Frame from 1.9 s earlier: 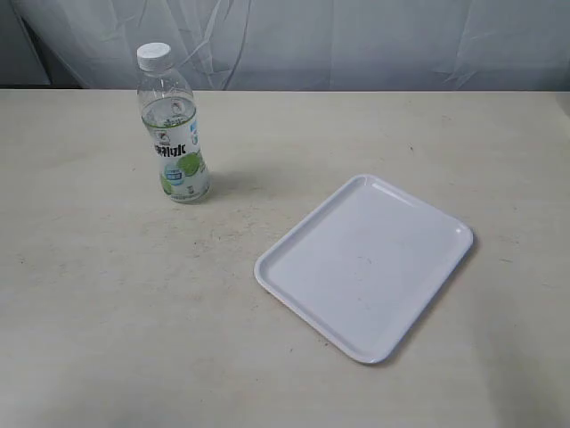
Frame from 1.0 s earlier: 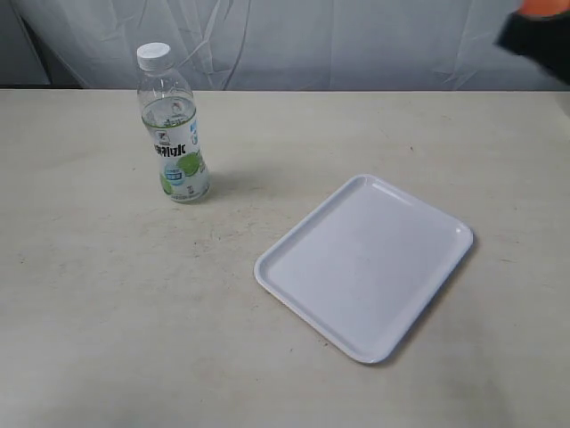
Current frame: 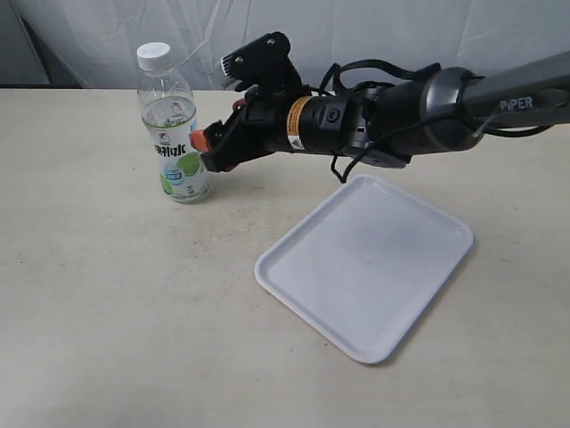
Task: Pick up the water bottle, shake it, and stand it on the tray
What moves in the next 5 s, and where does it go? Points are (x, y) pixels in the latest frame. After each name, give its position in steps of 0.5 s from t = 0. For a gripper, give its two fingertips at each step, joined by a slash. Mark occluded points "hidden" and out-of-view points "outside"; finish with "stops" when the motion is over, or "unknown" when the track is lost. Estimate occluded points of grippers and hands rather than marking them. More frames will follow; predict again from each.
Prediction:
clear water bottle with white cap: (172, 129) (172, 129) (170, 128) (170, 127) (209, 110) (252, 92) (350, 100) (409, 118) (447, 131) (495, 67) (506, 83)
robot's right gripper: (193, 139)/(236, 108) (159, 143)/(216, 113) (134, 131)/(195, 99) (136, 122)/(198, 100) (161, 110)/(207, 106) (210, 76)/(263, 61) (334, 106)/(398, 93) (365, 104)/(438, 85) (346, 103)/(418, 96) (443, 57)/(530, 51) (460, 68)/(548, 67)

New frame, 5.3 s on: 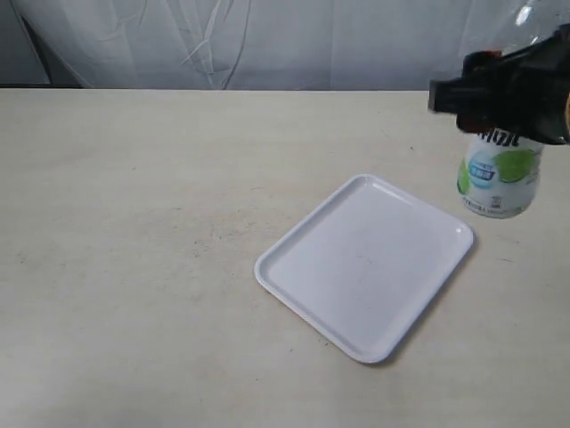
clear water bottle with white cap: (513, 93) (429, 136) (459, 139) (488, 142) (376, 154) (308, 172) (365, 131) (407, 134) (403, 176) (400, 184) (398, 193)
robot's right gripper: (454, 80)/(540, 75) (380, 121)/(454, 114) (387, 134)/(460, 120) (457, 130)/(538, 119) (401, 115)/(469, 112) (256, 181)/(307, 160) (313, 84)/(351, 81) (376, 159)/(424, 138) (359, 192)/(401, 171) (360, 191)/(411, 169) (350, 200)/(410, 179)

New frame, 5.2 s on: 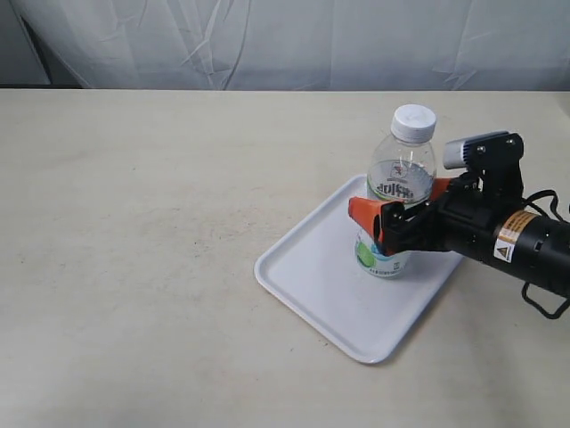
robot's right gripper: (351, 206)/(411, 185) (354, 225)/(414, 195) (366, 237)/(430, 208) (367, 263)/(431, 236) (355, 313)/(409, 283) (343, 393)/(358, 346) (553, 264)/(525, 208) outside outside outside outside

